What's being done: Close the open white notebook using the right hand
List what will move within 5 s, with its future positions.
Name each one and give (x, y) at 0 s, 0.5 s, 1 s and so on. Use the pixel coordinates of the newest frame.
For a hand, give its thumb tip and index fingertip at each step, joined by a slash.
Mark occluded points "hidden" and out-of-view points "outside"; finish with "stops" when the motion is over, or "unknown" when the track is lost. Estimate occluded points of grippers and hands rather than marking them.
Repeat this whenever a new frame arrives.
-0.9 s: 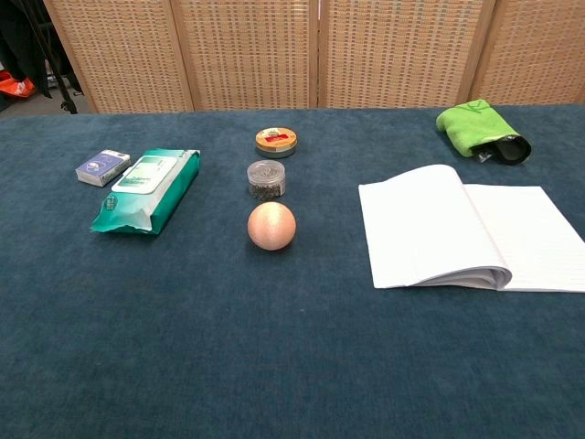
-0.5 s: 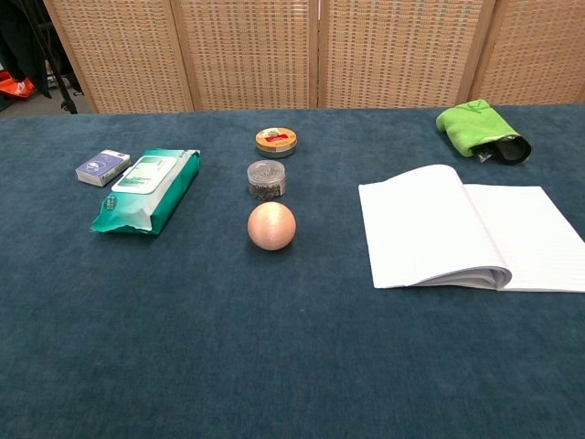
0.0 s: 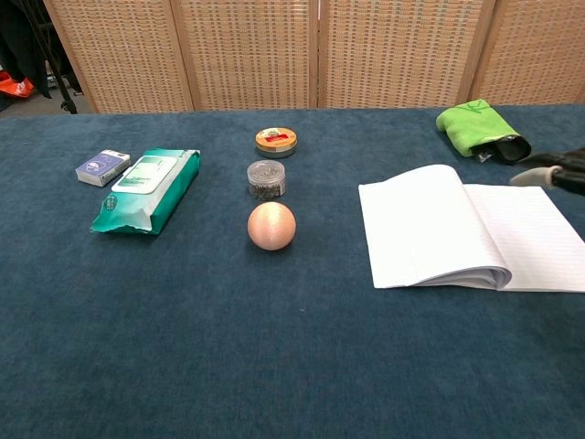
white notebook with yellow-striped cover: (473, 232) (473, 232) (473, 232) (473, 232) (473, 232) (473, 227) (473, 214) (481, 206) (498, 199) (524, 199) (536, 209)
right robot hand: (583, 273)/(512, 181) (483, 275)/(418, 183) (469, 286)/(403, 201) (461, 289)/(396, 208) (458, 291)/(392, 213) (449, 278)/(389, 211) (440, 250)/(391, 199) (461, 224)/(417, 189) (505, 205)/(476, 179) (552, 182)/(535, 153) outside

